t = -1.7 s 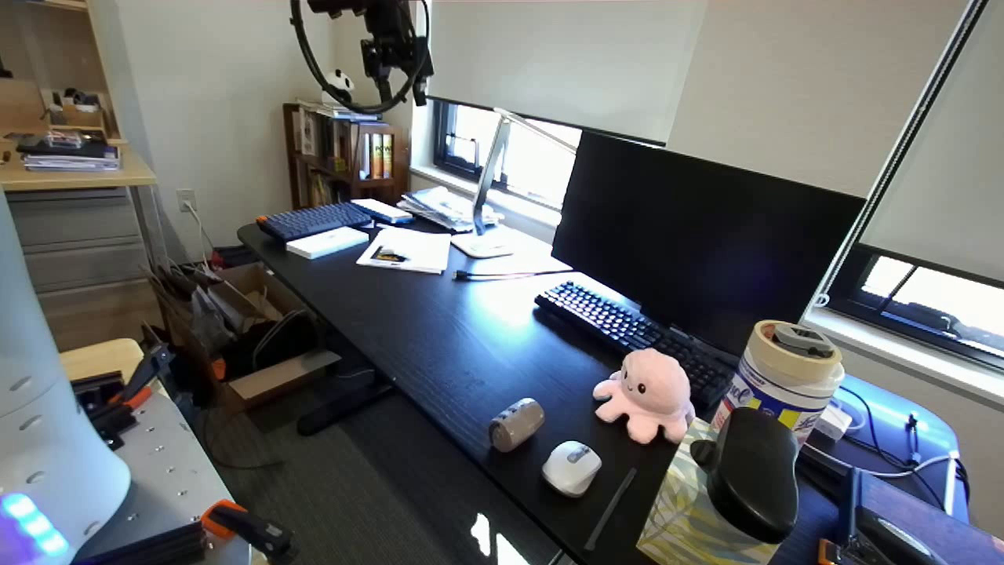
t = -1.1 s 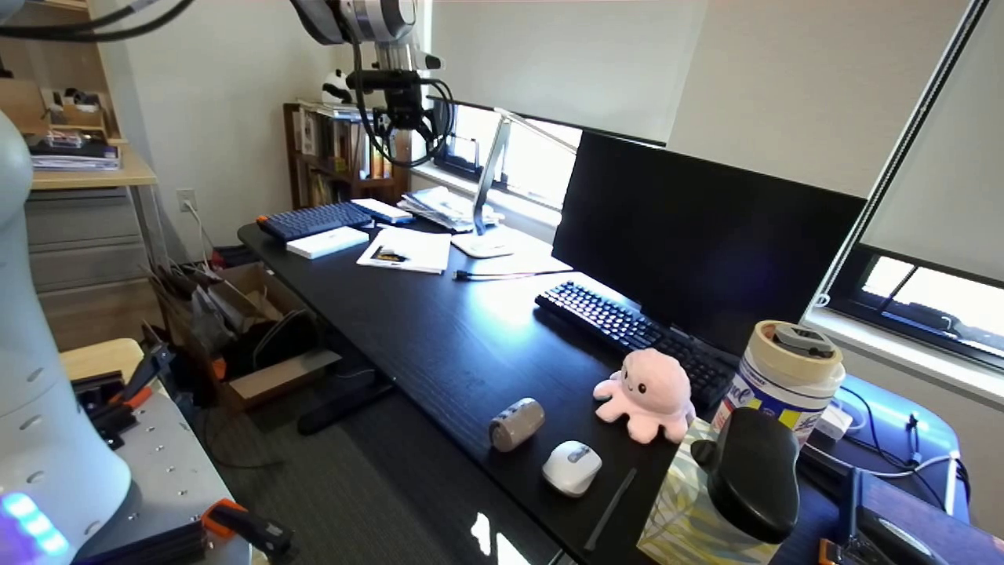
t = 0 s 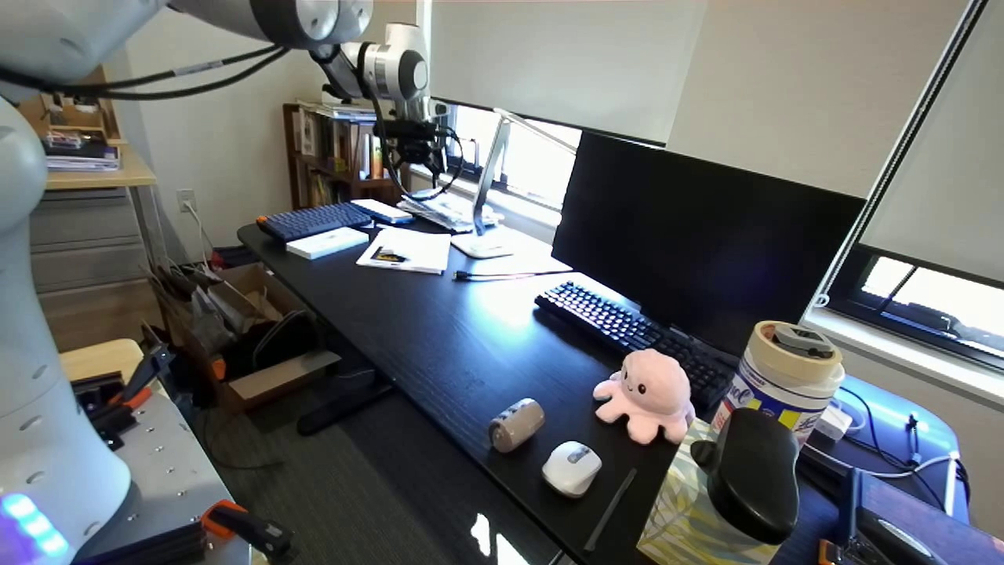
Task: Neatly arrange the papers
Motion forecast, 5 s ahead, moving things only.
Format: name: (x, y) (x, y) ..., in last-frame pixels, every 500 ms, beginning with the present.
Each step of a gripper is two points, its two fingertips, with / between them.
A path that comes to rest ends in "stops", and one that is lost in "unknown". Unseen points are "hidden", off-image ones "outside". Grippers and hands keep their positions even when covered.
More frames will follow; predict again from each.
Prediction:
gripper: (434, 186)/(401, 184) (434, 213)/(402, 211) (419, 216)/(388, 213) (420, 223)/(389, 220) (423, 225)/(393, 220) (428, 246)/(403, 237) (432, 261)/(414, 249) (433, 264)/(419, 251) (440, 273)/(429, 260) (433, 276)/(428, 261) (405, 287)/(412, 274)

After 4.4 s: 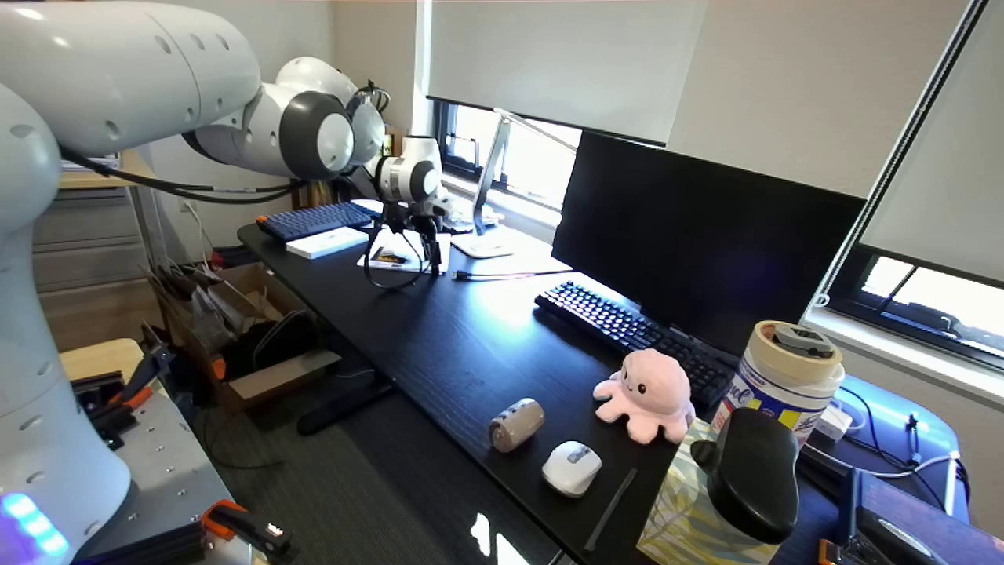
stack of white papers: (405, 250) (401, 251) (396, 253) (389, 256) (385, 258) (391, 260) (393, 262) (394, 262) (392, 262) stops
gripper: (436, 275)/(429, 261) (410, 286)/(414, 273) (392, 292)/(401, 281) (380, 299)/(390, 286) (354, 299)/(366, 284) (336, 302)/(350, 287) (361, 288)/(370, 273) (411, 262)/(410, 247) (436, 268)/(427, 253) (440, 282)/(428, 267) (433, 285)/(421, 270)

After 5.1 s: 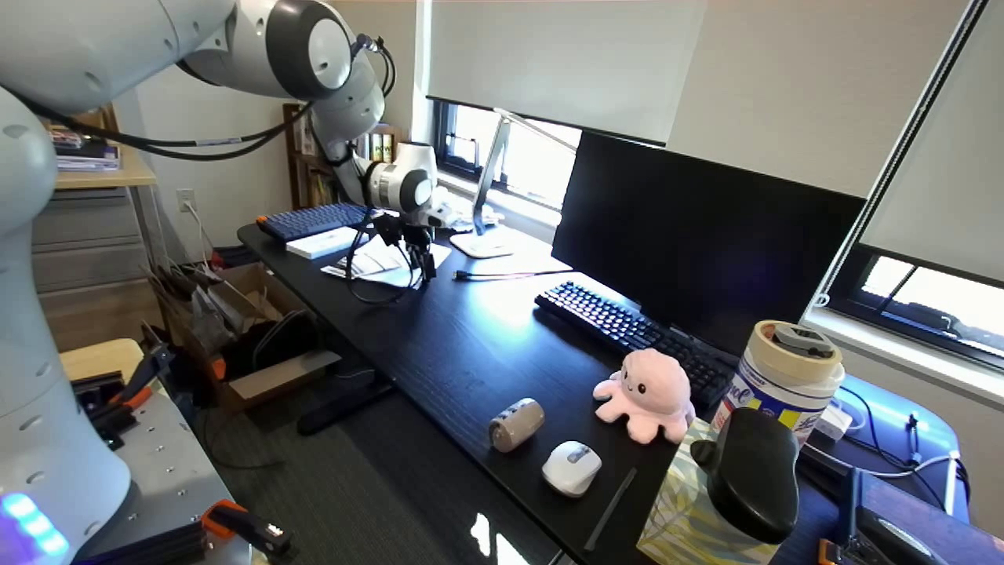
gripper: (426, 288)/(416, 272) (387, 295)/(380, 278) (380, 295)/(374, 278) (415, 288)/(407, 273) (404, 279)/(393, 264) (378, 277)/(368, 264) (372, 284)/(363, 272) (376, 288)/(366, 279) (390, 288)/(379, 281) (383, 282)/(371, 274) (381, 288)/(369, 280)

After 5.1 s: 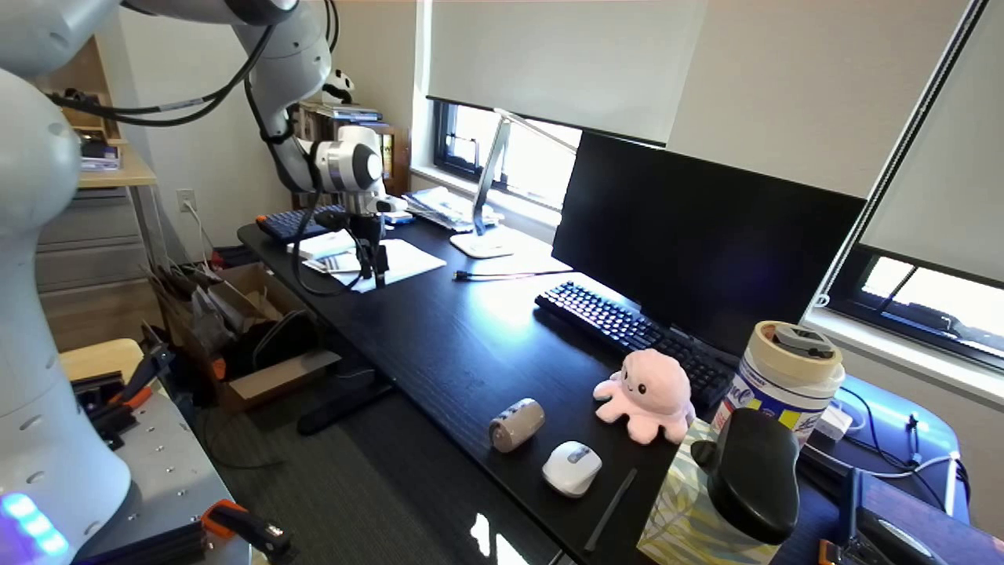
gripper: (381, 288)/(370, 280) (386, 288)/(374, 280) (390, 296)/(378, 287) (388, 296)/(376, 286) (362, 299)/(353, 284) (346, 304)/(339, 289) (347, 303)/(339, 289) (373, 302)/(363, 290) (380, 304)/(369, 292) (383, 312)/(372, 300) (379, 302)/(367, 289)

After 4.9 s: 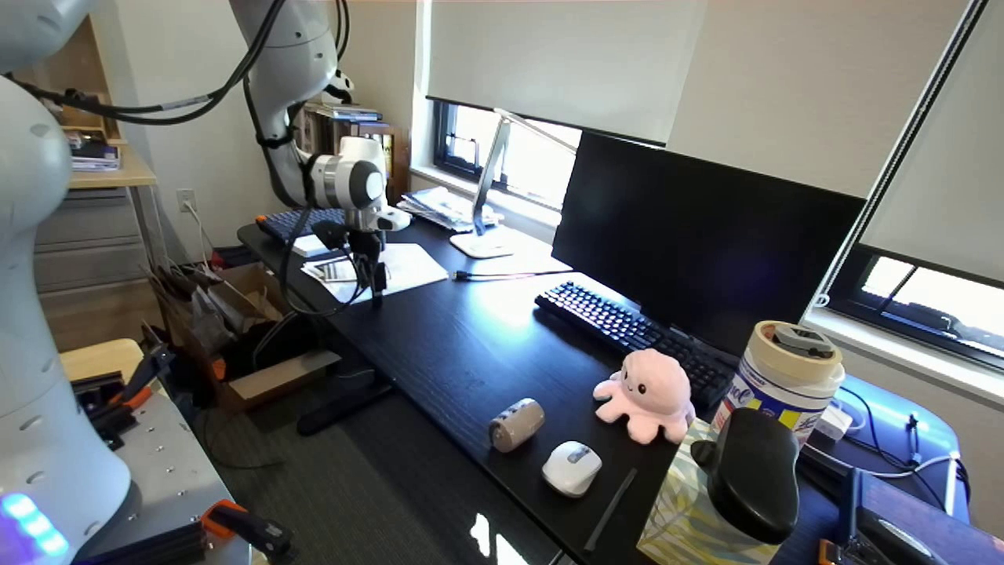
gripper: (378, 304)/(366, 291) (385, 292)/(373, 279) (388, 253)/(372, 243) (393, 182)/(364, 177) (391, 188)/(359, 182) (380, 216)/(347, 211) (367, 223)/(335, 217) (334, 225)/(307, 216) (332, 227)/(306, 219) (333, 238)/(310, 230) (333, 242)/(315, 233)

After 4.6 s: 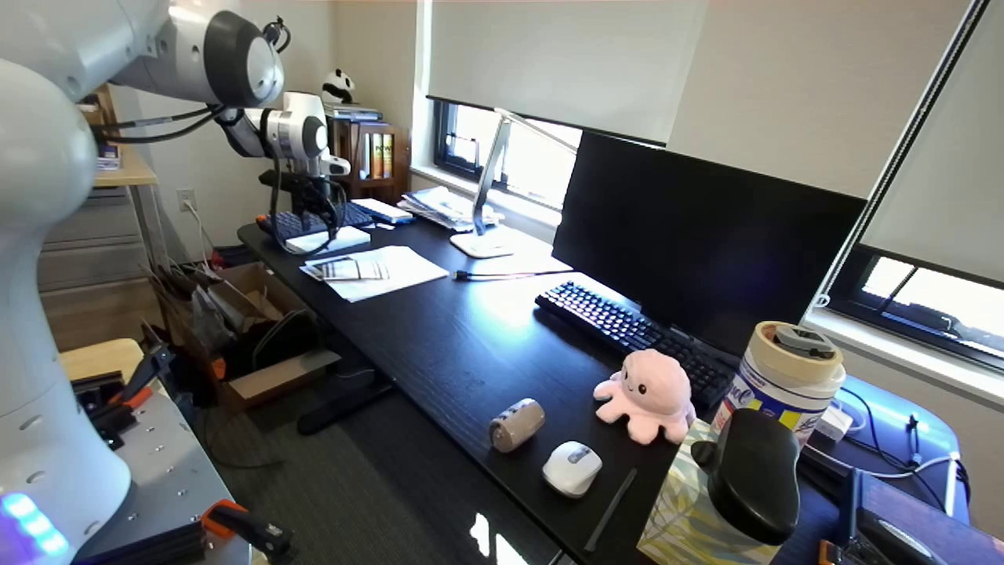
flat white box: (328, 242) (328, 242) (328, 242) (328, 242) (331, 242) (335, 235) (340, 228) (346, 234) (352, 242) (360, 259) (370, 265)
gripper: (333, 240)/(309, 232) (332, 242)/(315, 233) (328, 247)/(312, 237) (326, 251)/(310, 241) (323, 252)/(313, 246) (325, 247)/(316, 241) (332, 236)/(323, 231) (337, 242)/(328, 237) (346, 251)/(336, 245) (352, 270)/(341, 264) (359, 277)/(347, 270)

